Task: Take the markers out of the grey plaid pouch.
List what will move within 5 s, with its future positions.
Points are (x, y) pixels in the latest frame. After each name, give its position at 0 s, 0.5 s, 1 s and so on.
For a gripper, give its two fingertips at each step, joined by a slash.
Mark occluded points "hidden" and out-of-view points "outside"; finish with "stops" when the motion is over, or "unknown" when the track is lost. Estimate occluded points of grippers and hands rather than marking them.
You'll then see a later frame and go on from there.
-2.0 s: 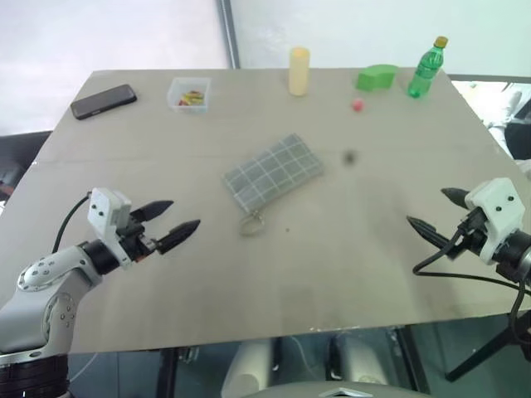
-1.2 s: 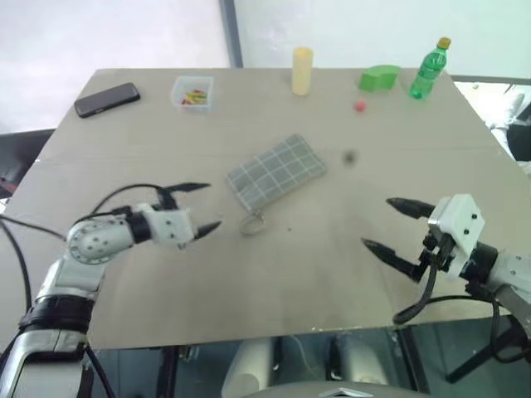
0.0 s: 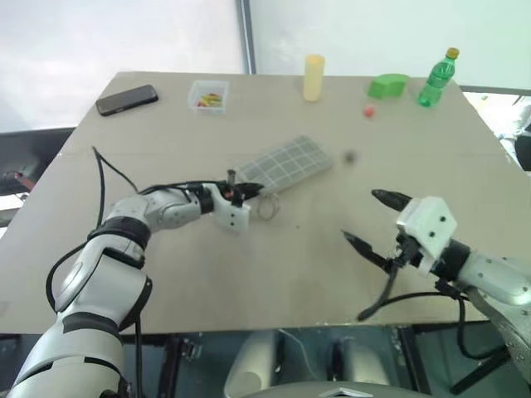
grey plaid pouch: (284, 167) (310, 161) (311, 164) (310, 167) (308, 169) (310, 169) (308, 169) (303, 170) (301, 172) (303, 174) (318, 169)
left gripper: (264, 186)/(261, 189) (278, 164)/(275, 171) (277, 168)/(274, 174) (276, 172)/(272, 180) (261, 168)/(262, 174) (261, 166)/(264, 172) (265, 167)/(268, 173) (267, 169)/(270, 175) (272, 175)/(275, 181) (276, 178)/(279, 185) (281, 174)/(283, 181)
right gripper: (341, 231)/(371, 192) (286, 197)/(314, 182) (305, 185)/(320, 177) (333, 174)/(336, 171) (377, 177)/(380, 174) (367, 164)/(373, 160) (322, 169)/(328, 165) (286, 169)/(292, 166) (284, 171)/(298, 163) (285, 172)/(306, 162) (305, 184)/(319, 175)

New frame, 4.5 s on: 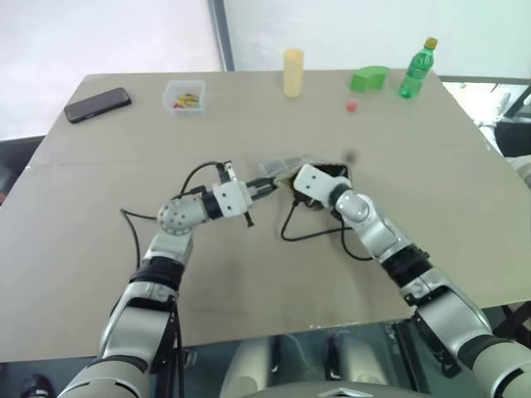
grey plaid pouch: (303, 174) (318, 169) (334, 163) (342, 165) (343, 171) (349, 170) (354, 163) (348, 163) (345, 177) (352, 174) (365, 165)
black marker with red cap: hidden hidden (348, 201) (344, 203) (344, 209) (351, 209) (352, 201) (345, 204) (352, 176) (395, 129) (430, 95)
left gripper: (276, 178)/(279, 185) (281, 174)/(283, 181) (285, 171)/(288, 177) (289, 167)/(291, 172) (292, 165)/(294, 171) (296, 167)/(299, 173) (298, 170)/(300, 175) (293, 167)/(295, 172) (291, 170)/(294, 173) (296, 171)/(299, 175) (300, 166)/(302, 171)
right gripper: (285, 172)/(306, 162) (305, 184)/(319, 175) (326, 195)/(332, 188) (332, 202)/(337, 195) (332, 207)/(339, 200) (340, 210)/(346, 202) (348, 204)/(353, 197) (340, 211)/(348, 201) (339, 183)/(352, 172) (380, 133)/(390, 124) (414, 101)/(426, 82)

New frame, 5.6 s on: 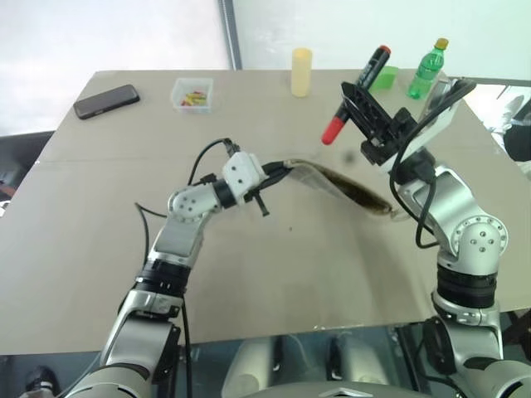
grey plaid pouch: (339, 187) (312, 190) (310, 193) (307, 192) (313, 198) (313, 206) (306, 204) (295, 199) (292, 196) (288, 194) (283, 191)
black marker with red cap: (356, 95) (428, 183) (429, 205) (428, 206) (430, 205) (429, 205) (427, 205) (424, 205) (422, 204) stops
grey marker with green cap: hidden (315, 186) (312, 189) hidden (310, 199) (314, 205) hidden hidden hidden (297, 187) (295, 189)
left gripper: (290, 163)/(292, 168) (262, 180)/(265, 184) (258, 184)/(260, 189) (258, 188)/(260, 193) (264, 200)/(267, 206) (270, 209)/(273, 215) (278, 215)/(280, 221) (286, 217)/(287, 224) (279, 214)/(281, 222) (272, 212)/(274, 219) (259, 203)/(261, 211)
right gripper: (343, 94)/(352, 84) (417, 186)/(429, 179) (412, 203)/(426, 189) (371, 198)/(398, 176) (317, 208)/(334, 192) (313, 210)/(324, 200) (296, 205)/(311, 191) (283, 200)/(301, 184) (280, 199)/(297, 181) (276, 199)/(294, 178) (272, 194)/(289, 177)

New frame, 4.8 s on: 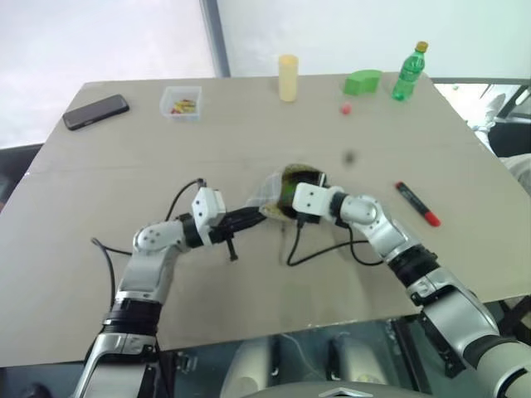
grey plaid pouch: (286, 193) (279, 187) (271, 182) (284, 181) (309, 185) (319, 185) (314, 188) (309, 192) (306, 193) (303, 192) (301, 191)
grey marker with green cap: (295, 189) hidden hidden (290, 176) (312, 190) (317, 187) (316, 184) hidden hidden hidden hidden
left gripper: (265, 209)/(266, 216) (250, 194)/(253, 202) (250, 191)/(252, 199) (251, 189)/(254, 198) (270, 188)/(273, 197) (279, 193)/(281, 202) (275, 195)/(277, 204) (273, 200)/(276, 210) (274, 203)/(276, 212) (275, 204)/(278, 213) (276, 207)/(278, 216)
right gripper: (275, 198)/(291, 179) (268, 189)/(285, 174) (261, 181)/(275, 168) (283, 181)/(290, 174) (314, 188)/(319, 182) (309, 190)/(317, 182) (298, 196)/(313, 177) (291, 196)/(307, 180) (287, 196)/(304, 179) (283, 196)/(300, 178) (279, 195)/(297, 178)

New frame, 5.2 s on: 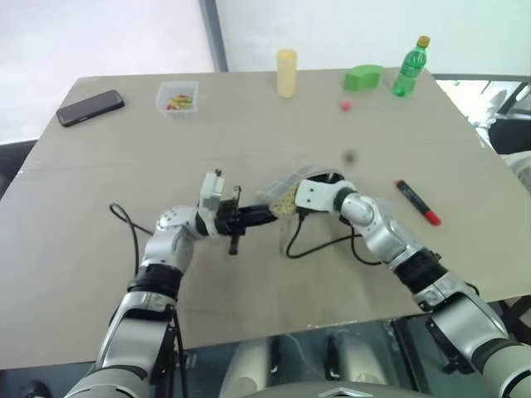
grey plaid pouch: (300, 191) (295, 189) (290, 187) (303, 191) (314, 192) (312, 191) (309, 191) (312, 193) (315, 195) (315, 194) (299, 191)
left gripper: (276, 208)/(278, 217) (275, 211)/(277, 220) (274, 214)/(275, 223) (276, 207)/(277, 215) (276, 192)/(279, 201) (281, 196)/(284, 205) (286, 199)/(288, 210) (288, 205)/(290, 215) (288, 204)/(290, 214) (290, 204)/(292, 214) (284, 203)/(286, 212)
right gripper: (277, 194)/(295, 177) (273, 193)/(292, 175) (270, 192)/(288, 173) (294, 192)/(304, 182) (309, 188)/(314, 183) (300, 190)/(311, 181) (292, 192)/(307, 178) (291, 195)/(308, 181) (293, 197)/(310, 182) (291, 197)/(309, 182) (280, 189)/(296, 176)

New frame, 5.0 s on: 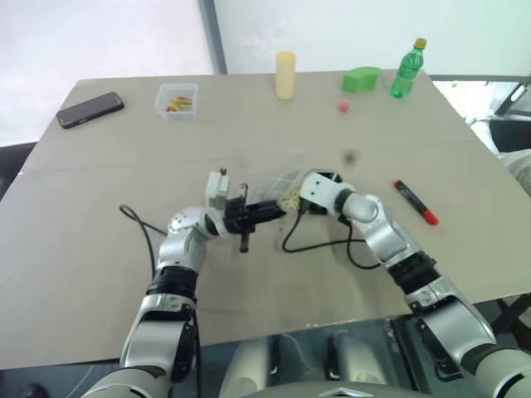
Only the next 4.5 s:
grey plaid pouch: (299, 191) (291, 187) (289, 182) (289, 182) (296, 187) (335, 203) (347, 207) (339, 199) (330, 197) (323, 199)
black marker with red cap: (417, 202) (417, 202) (417, 202) (417, 202) (417, 203) (421, 204) (424, 204) stops
left gripper: (284, 203)/(286, 212) (279, 210)/(281, 219) (278, 211)/(280, 220) (278, 210)/(281, 220) (283, 209)/(285, 218) (302, 202)/(304, 213) (310, 200)/(312, 211) (304, 200)/(306, 210) (298, 203)/(301, 213) (297, 208)/(299, 218)
right gripper: (280, 189)/(296, 176) (273, 189)/(291, 172) (272, 183)/(290, 167) (275, 181)/(289, 167) (288, 180)/(294, 174) (326, 198)/(333, 192) (338, 203)/(346, 197) (327, 195)/(336, 187) (320, 196)/(330, 186) (315, 201)/(325, 191)

